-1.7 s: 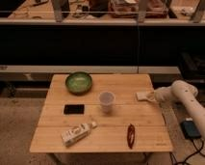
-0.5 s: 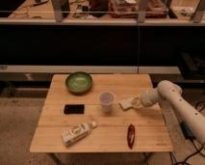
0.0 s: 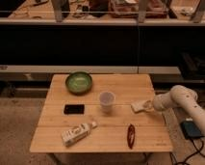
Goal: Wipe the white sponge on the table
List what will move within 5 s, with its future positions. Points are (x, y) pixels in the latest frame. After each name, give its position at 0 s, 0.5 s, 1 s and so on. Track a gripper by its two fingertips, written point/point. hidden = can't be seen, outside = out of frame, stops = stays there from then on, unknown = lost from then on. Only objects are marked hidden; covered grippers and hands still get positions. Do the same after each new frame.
white sponge: (138, 107) (141, 100) (144, 94) (133, 94) (127, 104) (133, 109) (142, 102) (143, 95) (135, 93) (132, 97) (132, 104)
robot's right gripper: (144, 107)/(144, 105) (153, 100)/(153, 99) (149, 94)/(149, 93) (138, 95)/(138, 93) (130, 106)/(130, 105) (141, 109)/(140, 108) (152, 102)/(152, 101) (149, 96)/(149, 95) (140, 93)/(140, 92) (132, 99)/(132, 98) (137, 104)/(137, 103)

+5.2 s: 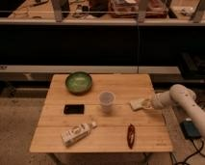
white sponge: (137, 105) (145, 100) (142, 95) (132, 97) (127, 105) (136, 108) (144, 103) (144, 98) (136, 95) (127, 100) (128, 109)
robot's right gripper: (143, 105)/(143, 104) (151, 101)/(151, 99) (147, 96)/(147, 95) (137, 96)/(137, 95) (132, 106)/(132, 104) (142, 108)/(141, 106) (150, 103)/(150, 102) (149, 99)/(149, 97) (140, 97)/(140, 96) (131, 101)/(131, 100) (135, 109)/(134, 108)

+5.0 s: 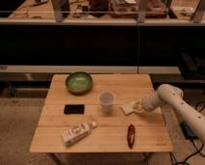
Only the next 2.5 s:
white sponge: (128, 109) (138, 105) (143, 100) (137, 95) (128, 99) (129, 105)
robot's right gripper: (135, 109)/(134, 108) (145, 109)/(145, 107) (150, 101)/(149, 100) (142, 96)/(142, 95) (133, 100)/(132, 99) (134, 105)/(134, 104)

